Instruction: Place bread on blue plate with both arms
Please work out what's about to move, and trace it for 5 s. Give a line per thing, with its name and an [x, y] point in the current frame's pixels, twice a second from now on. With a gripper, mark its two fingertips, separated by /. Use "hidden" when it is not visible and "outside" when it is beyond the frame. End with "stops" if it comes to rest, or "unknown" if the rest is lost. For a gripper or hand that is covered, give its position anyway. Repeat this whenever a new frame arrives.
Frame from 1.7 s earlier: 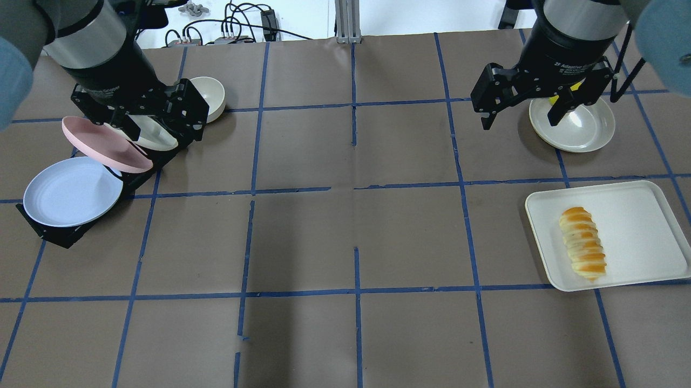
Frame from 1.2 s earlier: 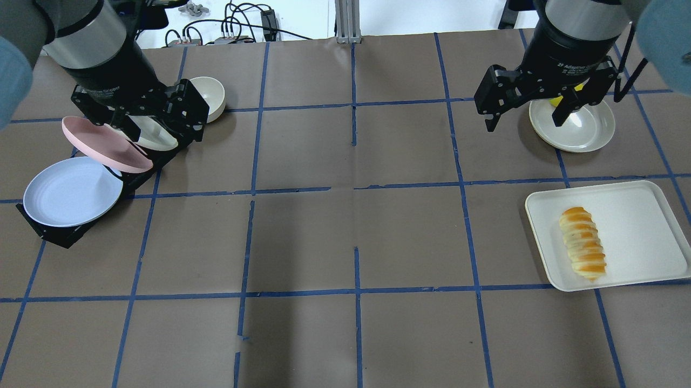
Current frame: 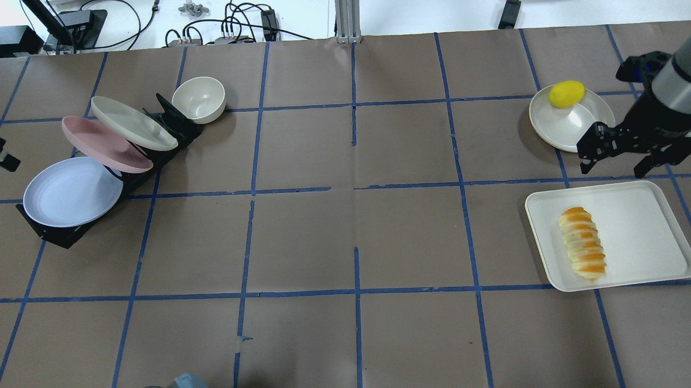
blue plate: [73, 192] [73, 192] [73, 192] [73, 192] [73, 192] [73, 193] [67, 191] [46, 190] [75, 186] [134, 186] [214, 193]
long bread roll: [583, 244] [583, 244] [583, 244] [583, 244] [583, 244] [583, 244] [584, 244] [589, 241] [613, 213] [644, 178] [627, 148]
robot's left gripper: outside/[16, 165] outside [9, 176]/[29, 172] [47, 174]/[64, 170] [52, 177]/[67, 174] [57, 181]/[60, 180] [47, 175]/[48, 175] [18, 170]/[19, 170] [21, 159]/[22, 159] [103, 165]/[105, 165] [186, 173]/[188, 173]
robot's right gripper: [584, 168]/[634, 172] [560, 202]/[603, 207] [563, 210]/[604, 215] [558, 221]/[596, 226] [558, 228]/[598, 232] [562, 233]/[603, 236] [568, 239]/[595, 241] [580, 238]/[586, 238] [598, 218]/[603, 218] [640, 172]/[646, 172] [627, 140]/[634, 140]

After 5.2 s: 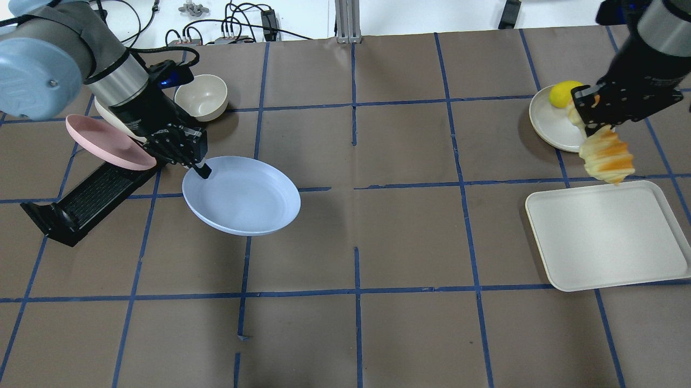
blue plate: [241, 195] [289, 196] [319, 191] [337, 185] [344, 181] stops
long bread roll: [599, 139] [510, 131] [469, 138] [434, 144] [415, 148] [404, 152] [368, 167] [355, 182] [350, 187] [346, 187] [343, 186]
robot's left gripper: [206, 176]/[208, 176] [258, 175]/[260, 175] [289, 173]/[290, 173] [308, 167]/[310, 167] [312, 159]/[314, 159] [288, 144]/[309, 141] [236, 139]/[271, 137] [195, 137]/[237, 139] [183, 138]/[229, 141] [191, 135]/[238, 136] [189, 136]/[238, 138]
robot's right gripper: [590, 134]/[597, 133] [502, 125]/[509, 125] [459, 130]/[465, 130] [422, 139]/[427, 139] [414, 142]/[419, 142] [401, 145]/[406, 145] [366, 160]/[370, 159] [354, 176]/[358, 175] [349, 180]/[353, 180] [338, 179]/[357, 179] [330, 168]/[368, 168]

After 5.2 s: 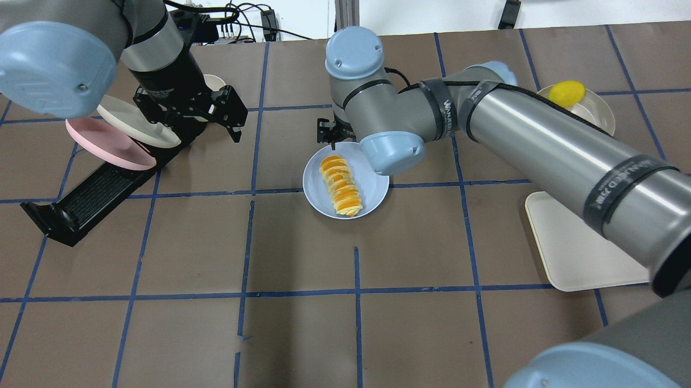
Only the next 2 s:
robot's left gripper: [188, 136]/[237, 138] [184, 136]/[233, 138] [177, 126]/[227, 130] [170, 133]/[222, 136] [164, 140]/[217, 143]
robot's right gripper: [336, 146]/[376, 146] [391, 86]/[437, 88] [468, 69]/[519, 77] [502, 85]/[559, 89] [499, 110]/[561, 113]

